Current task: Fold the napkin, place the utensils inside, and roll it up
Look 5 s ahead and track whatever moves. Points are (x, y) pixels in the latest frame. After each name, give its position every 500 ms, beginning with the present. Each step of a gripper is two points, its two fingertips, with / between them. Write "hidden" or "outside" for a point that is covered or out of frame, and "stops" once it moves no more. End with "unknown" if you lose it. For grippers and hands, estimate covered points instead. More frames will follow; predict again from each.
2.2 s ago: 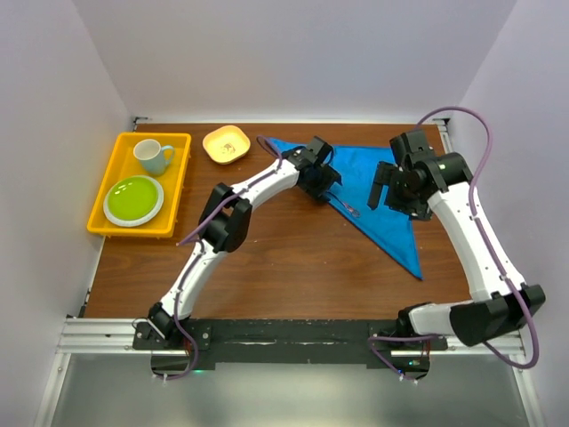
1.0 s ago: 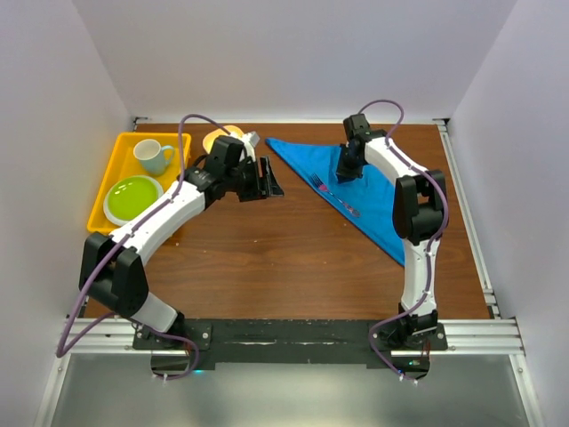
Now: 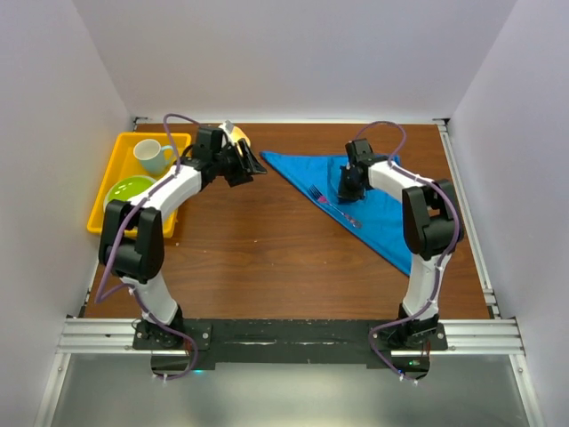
blue napkin: (365, 199) (372, 212) (373, 216) (373, 216) (373, 216) (377, 218) stops
iridescent metal fork: (335, 206) (340, 223) (341, 227) stops
robot's left gripper: (253, 178)/(265, 171) (256, 192)/(264, 186) (259, 188)/(266, 183) (259, 184)/(265, 180) (270, 178)/(270, 178) (312, 181)/(312, 181) (340, 189)/(340, 189) (350, 202)/(350, 202) (353, 212)/(353, 212) (354, 220)/(354, 220) (356, 225)/(356, 225)
robot's right gripper: (340, 203)/(340, 203) (345, 221)/(345, 221) (345, 217)/(346, 217) (348, 207)/(348, 207) (355, 195)/(355, 195) (371, 186)/(373, 186) (382, 187)/(384, 188) (388, 189)/(389, 190) (388, 191)/(390, 192) stops

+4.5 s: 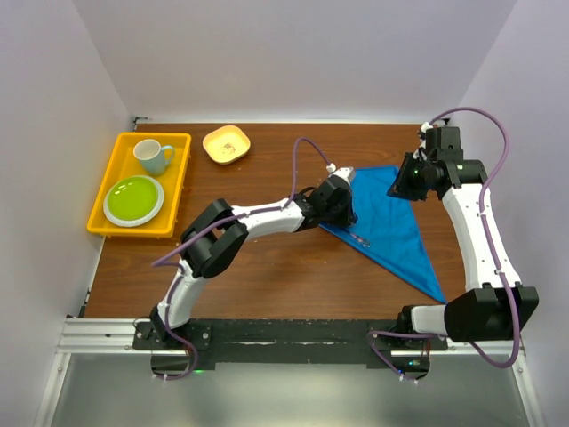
robot's left gripper: (355, 221)/(355, 221) (356, 225)/(357, 225) (341, 219)/(353, 221) (321, 198)/(323, 197) (325, 207)/(326, 207) (327, 210)/(328, 209) (324, 218)/(325, 218) (326, 215)/(328, 215) (327, 203)/(329, 203) (317, 207)/(319, 207) (325, 213)/(327, 213)
robot's right gripper: (389, 192)/(391, 193) (388, 195)/(390, 196) (373, 204)/(381, 208) (346, 220)/(351, 222) (350, 233)/(355, 235) (350, 232)/(356, 234) (351, 234)/(357, 236) (354, 233)/(363, 237) (358, 233)/(368, 236) (359, 232)/(361, 232) (359, 237)/(361, 238)

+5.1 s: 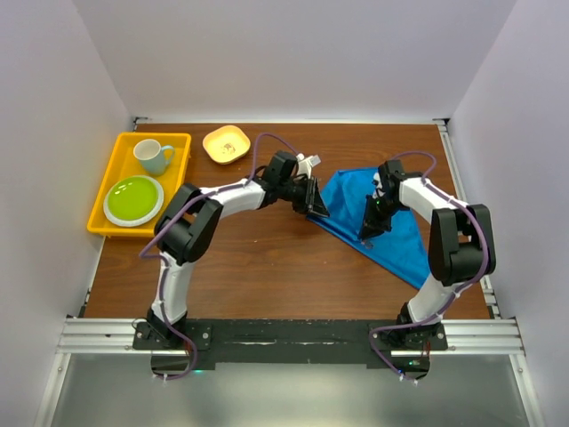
blue napkin: (380, 220) (380, 220) (380, 220) (380, 220) (377, 218) (363, 213) (347, 208) stops
iridescent metal fork: (344, 229) (344, 229) (344, 229) (344, 229) (341, 226) (327, 218) (311, 210) stops
robot's left gripper: (328, 215)/(329, 215) (344, 224)/(346, 224) (338, 207)/(343, 208) (298, 203)/(303, 203) (288, 210)/(292, 211) (282, 211)/(287, 211) (282, 207)/(286, 208) (277, 210)/(281, 210) stops
robot's right gripper: (360, 238)/(361, 238) (355, 233)/(365, 236) (368, 226)/(390, 236) (397, 228)/(397, 228) (370, 224)/(370, 224) (345, 212)/(345, 212) (371, 221)/(386, 233) (392, 281)/(399, 292) (395, 280)/(401, 291) (395, 279)/(401, 289) (400, 278)/(400, 279)

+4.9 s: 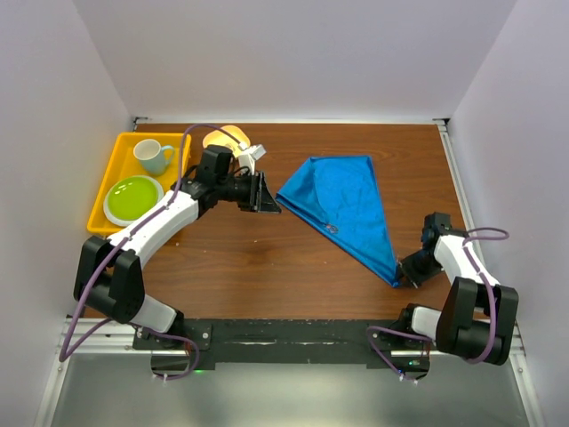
blue napkin: (347, 208) (342, 203) (331, 195) stops
robot's left gripper: (277, 209)/(280, 210) (277, 209)/(280, 209) (274, 214)/(278, 214) (272, 216)/(276, 216) (271, 216)/(275, 216) (268, 217)/(273, 217) (268, 216)/(272, 216) (273, 201)/(283, 199) (277, 180)/(290, 178) (279, 187)/(287, 187) (279, 190)/(281, 190)
robot's right gripper: (397, 281)/(400, 285) (379, 251)/(379, 251) (324, 185)/(324, 185) (302, 187)/(302, 187) (297, 191)/(297, 191) (292, 190)/(292, 190) (287, 192)/(290, 192) (291, 180)/(308, 185) (358, 172)/(367, 178) (362, 179)/(369, 183) (362, 190)/(365, 192)

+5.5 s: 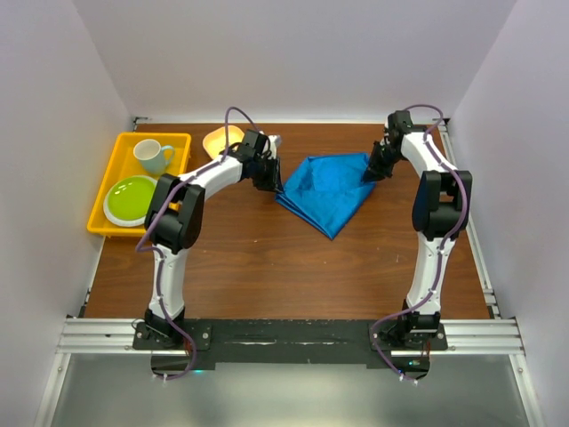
robot's left gripper: (279, 190)/(282, 190) (279, 192)/(284, 192) (279, 190)/(287, 190) (290, 184)/(295, 183) (286, 190)/(291, 190) (279, 197)/(285, 197) (263, 192)/(272, 192) (238, 202)/(247, 199) (239, 206)/(248, 202) stops
robot's right gripper: (362, 180)/(364, 182) (365, 190)/(367, 191) (366, 183)/(368, 185) (367, 191)/(370, 193) (367, 184)/(372, 186) (363, 183)/(379, 187) (299, 200)/(322, 186) (301, 225)/(315, 205) (304, 225)/(315, 209) (304, 225)/(315, 211) (308, 220)/(316, 211)

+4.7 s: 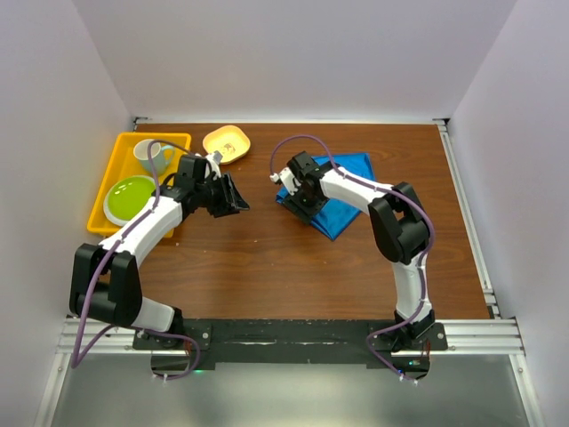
blue napkin: (328, 192) (327, 194) (318, 200) (309, 206) (309, 208) (309, 209) (310, 210) (310, 211) (305, 211) (297, 211) (297, 212)
robot's left gripper: (239, 210)/(248, 207) (242, 212)/(253, 208) (257, 224)/(268, 211) (271, 226)/(282, 209) (272, 227)/(280, 210) (271, 223)/(277, 215) (272, 223)/(274, 220) (271, 224)/(273, 221) (270, 226)/(272, 222) (254, 225)/(264, 214) (247, 221)/(256, 215)
robot's right gripper: (306, 223)/(317, 210) (309, 218)/(314, 213) (295, 222)/(296, 221) (288, 230)/(289, 229) (287, 232)/(288, 231) (287, 232)/(288, 231) (283, 239)/(291, 231) (278, 246)/(289, 231) (280, 235)/(284, 230) (273, 234)/(273, 234) (274, 234)/(274, 234)

